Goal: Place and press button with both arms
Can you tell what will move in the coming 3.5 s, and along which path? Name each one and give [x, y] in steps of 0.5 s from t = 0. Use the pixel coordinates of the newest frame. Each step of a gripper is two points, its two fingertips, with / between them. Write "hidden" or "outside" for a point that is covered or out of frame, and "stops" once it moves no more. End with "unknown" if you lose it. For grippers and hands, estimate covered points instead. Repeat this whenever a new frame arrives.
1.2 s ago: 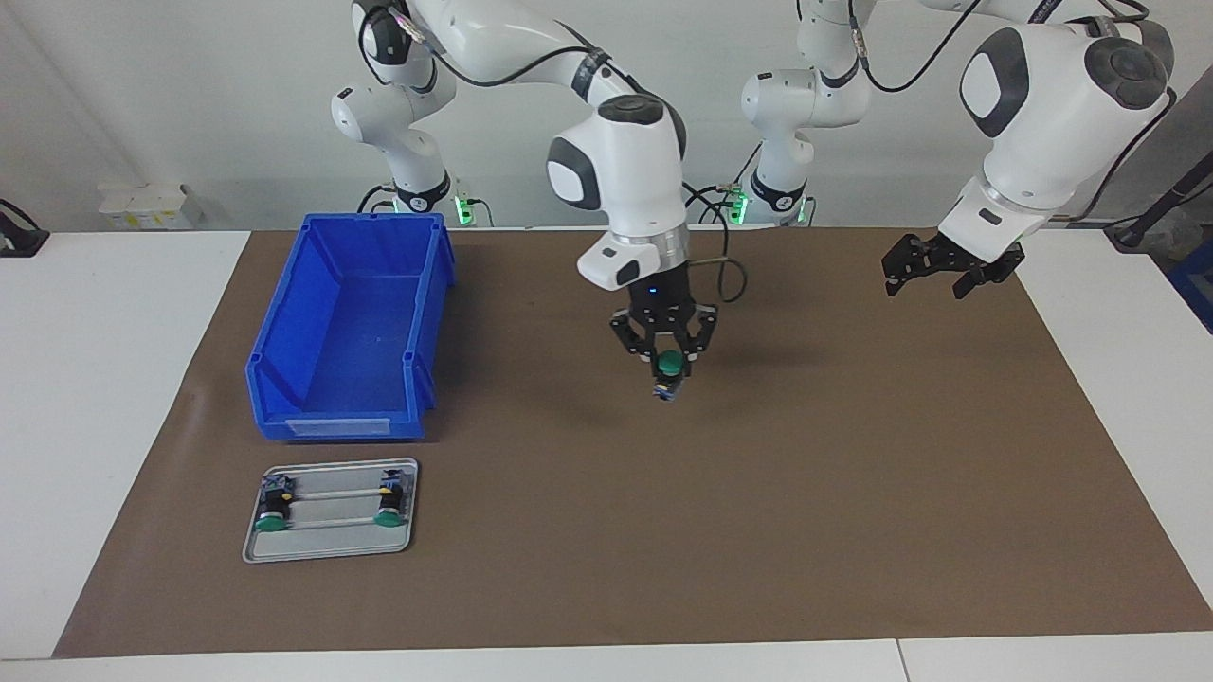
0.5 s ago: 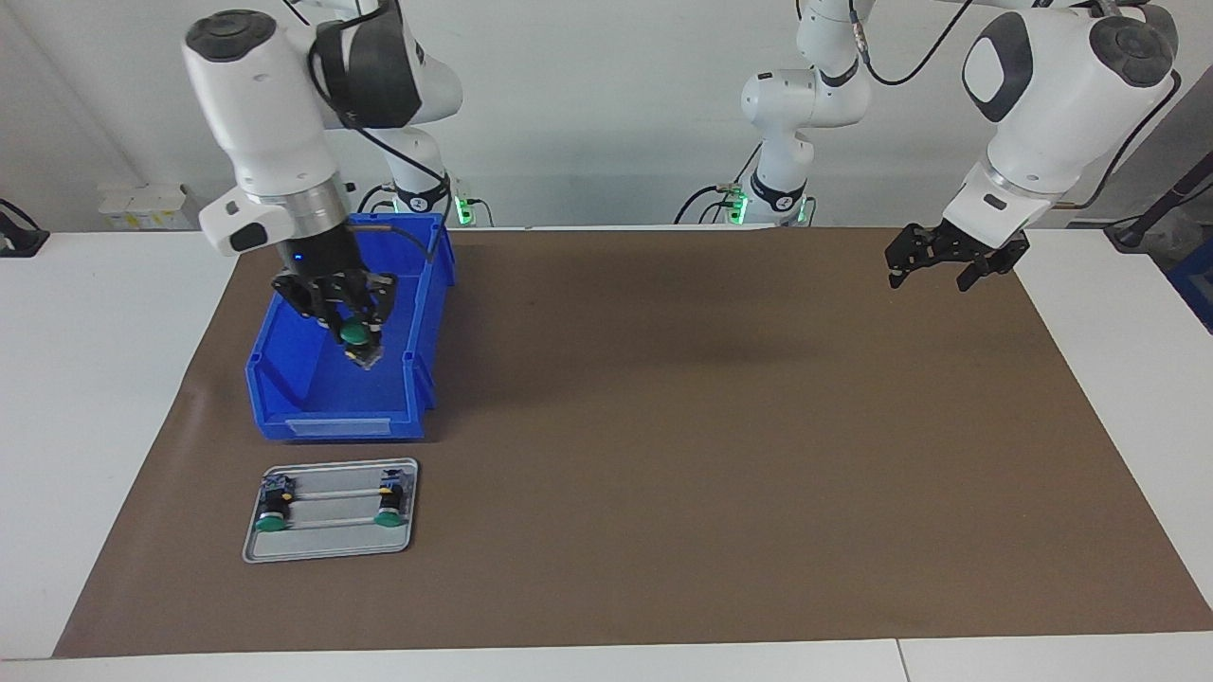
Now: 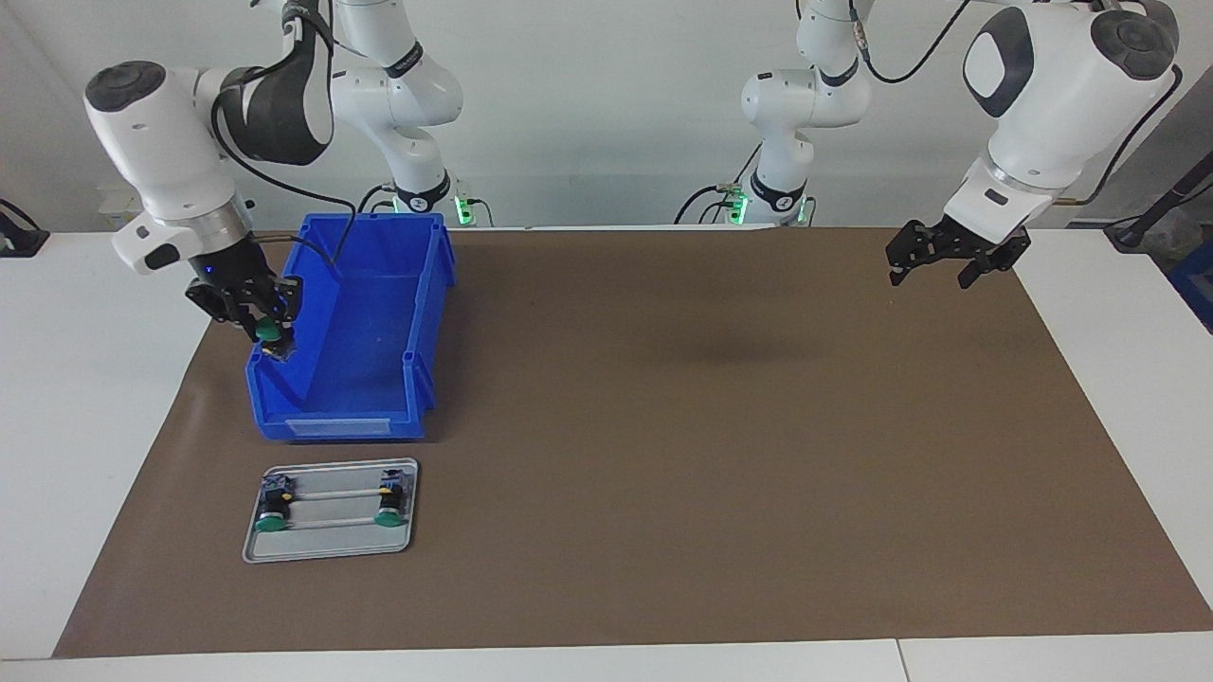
green push button: [273, 339] [322, 358] [349, 357] stops
robot's right gripper: [260, 338]/[288, 338] [320, 358]/[344, 357] [341, 357]/[363, 357] [334, 354]/[370, 353] [259, 318]/[318, 319] [200, 237]/[268, 244] [222, 240]/[290, 248] [231, 239]/[300, 246]

